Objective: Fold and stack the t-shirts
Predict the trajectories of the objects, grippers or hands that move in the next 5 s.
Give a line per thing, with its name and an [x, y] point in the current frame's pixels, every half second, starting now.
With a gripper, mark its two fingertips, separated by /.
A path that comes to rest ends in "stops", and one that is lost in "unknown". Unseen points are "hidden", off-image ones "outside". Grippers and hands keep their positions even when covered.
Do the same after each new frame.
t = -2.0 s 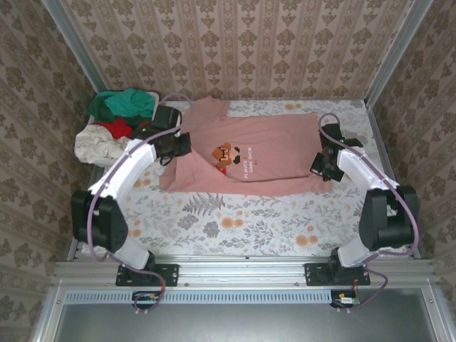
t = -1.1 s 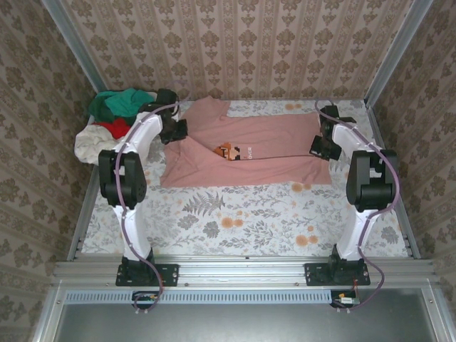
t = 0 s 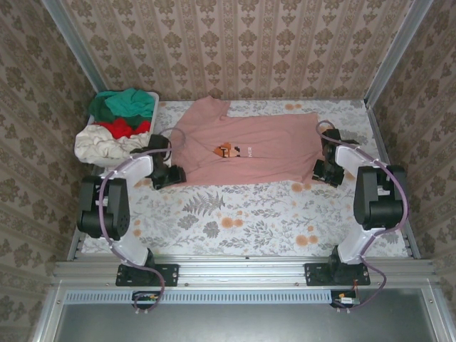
pink t-shirt: [241, 148] [242, 148] [243, 149] [242, 154] stops
robot's left gripper: [169, 184]/[182, 181] [173, 182]/[173, 182] [162, 181]/[162, 181] [154, 196]/[162, 192] [182, 172]/[192, 170] [181, 177]/[191, 175] [190, 177]/[199, 176] [196, 163]/[197, 163] [208, 149]/[208, 149] [211, 143]/[220, 145] [180, 107]/[202, 107]
robot's right gripper: [319, 180]/[329, 184] [326, 183]/[327, 183] [332, 187]/[333, 188] [329, 184]/[342, 188] [320, 169]/[328, 171] [328, 170]/[337, 173] [318, 173]/[327, 177] [317, 173]/[326, 177] [315, 174]/[325, 177] [315, 174]/[324, 178] [313, 133]/[324, 137]

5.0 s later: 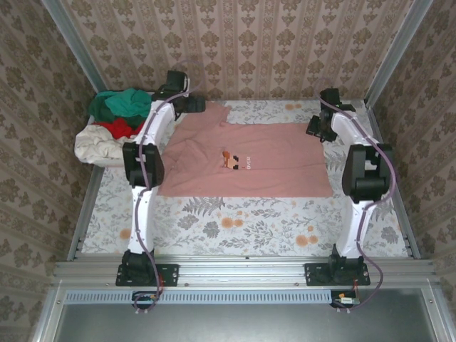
pink t-shirt: [242, 157] [242, 157] [242, 157] [242, 157] [240, 166] [237, 183] [236, 188] stops
robot's left gripper: [180, 107]/[201, 106] [184, 116]/[198, 111] [174, 119]/[195, 114] [180, 179]/[202, 176] [178, 186]/[199, 181] [178, 208]/[199, 202] [166, 156]/[190, 150] [177, 131]/[194, 128] [184, 129]/[191, 127] [189, 126]/[190, 126] [177, 125]/[177, 125]
robot's right gripper: [312, 132]/[324, 136] [309, 123]/[323, 127] [312, 131]/[329, 136] [285, 177]/[301, 181] [286, 190]/[303, 195] [293, 209]/[311, 214] [310, 160]/[329, 169] [307, 142]/[321, 148] [304, 144]/[315, 149] [310, 143]/[311, 143] [317, 143]/[317, 143]

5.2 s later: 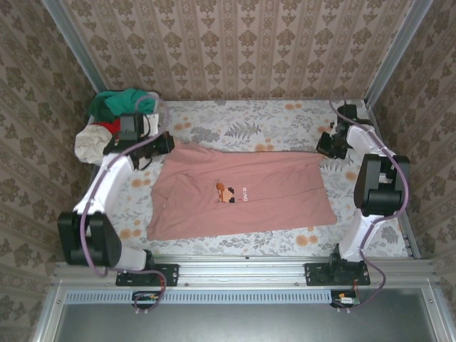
pink t-shirt: [237, 192] [239, 197] [240, 203] [240, 204] [241, 205] [241, 205] [240, 198] [238, 189] [239, 195] [240, 204] [240, 204]
robot's left gripper: [173, 142]/[173, 142] [163, 169]/[164, 169] [164, 189]/[165, 189] [160, 201]/[160, 201] [158, 207]/[158, 206] [161, 212]/[161, 212] [158, 197]/[158, 197] [158, 123]/[158, 123] [154, 162]/[154, 162] [158, 203]/[158, 203] [161, 212]/[161, 212]
robot's right gripper: [321, 153]/[321, 153] [323, 158]/[323, 159] [317, 177]/[318, 177] [324, 177]/[324, 177] [327, 179]/[329, 181] [324, 177]/[331, 183] [322, 183]/[323, 183] [324, 144]/[324, 144] [319, 165]/[319, 165] [320, 180]/[321, 181] [326, 185]/[332, 189]

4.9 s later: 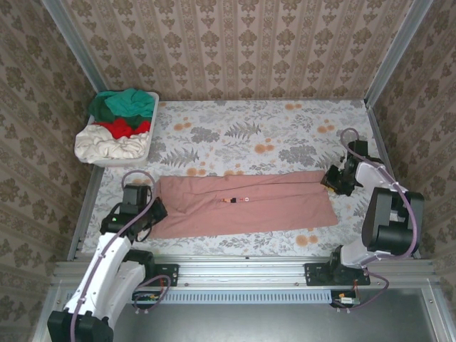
robot's left gripper: [162, 210]/[162, 210] [161, 223]/[161, 223] [162, 224]/[174, 218] [178, 197]/[190, 194] [188, 193]/[190, 193] [196, 199]/[196, 199] [207, 219]/[212, 219] [206, 211]/[215, 210] [182, 227]/[187, 226] [174, 222]/[182, 220] [181, 215]/[190, 212]
robot's right gripper: [324, 184]/[329, 188] [312, 185]/[320, 189] [314, 184]/[324, 188] [297, 185]/[306, 189] [296, 184]/[306, 188] [296, 184]/[306, 188] [296, 184]/[306, 188] [296, 184]/[306, 187] [295, 182]/[305, 185] [295, 183]/[305, 186] [289, 174]/[300, 177]

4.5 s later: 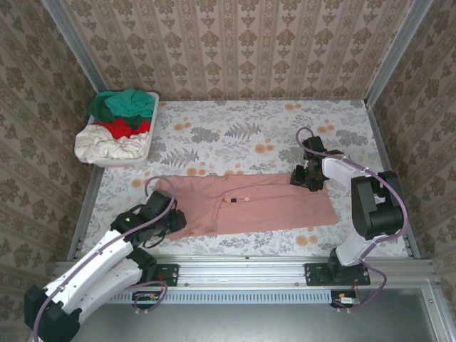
pink t-shirt: [241, 203] [241, 203] [246, 199] [260, 182] [261, 176] [259, 175] [257, 175] [258, 176] [256, 176] [248, 175] [247, 175]
robot's left gripper: [174, 222]/[182, 220] [181, 215]/[190, 213] [188, 196]/[195, 194] [216, 137]/[223, 136] [205, 149]/[216, 147] [198, 145]/[207, 143] [194, 139]/[203, 136] [219, 154]/[229, 153] [227, 142]/[234, 141] [240, 130]/[248, 128] [223, 129]/[234, 127]
robot's right gripper: [295, 183]/[305, 186] [289, 174]/[300, 177] [296, 183]/[310, 187] [298, 187]/[314, 191] [276, 173]/[287, 174] [271, 184]/[283, 183] [283, 179]/[296, 180] [284, 198]/[297, 198] [281, 209]/[295, 209] [251, 216]/[265, 215] [270, 212]/[283, 211]

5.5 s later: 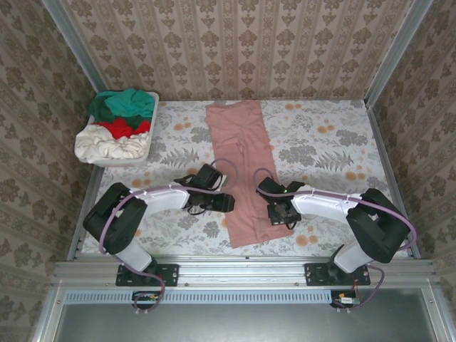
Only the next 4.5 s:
robot's left gripper: [221, 205]/[232, 207] [228, 203]/[228, 203] [227, 204]/[229, 204] [224, 204]/[231, 203] [207, 193]/[216, 192] [205, 226]/[217, 227] [206, 233]/[217, 233] [211, 236]/[219, 236] [212, 235]/[220, 236] [218, 239]/[229, 240]
robot's right gripper: [280, 218]/[284, 218] [286, 215]/[287, 215] [288, 220]/[290, 220] [281, 228]/[284, 228] [258, 233]/[264, 233] [271, 237]/[283, 237] [276, 236]/[278, 236] [279, 236]/[280, 236] stops

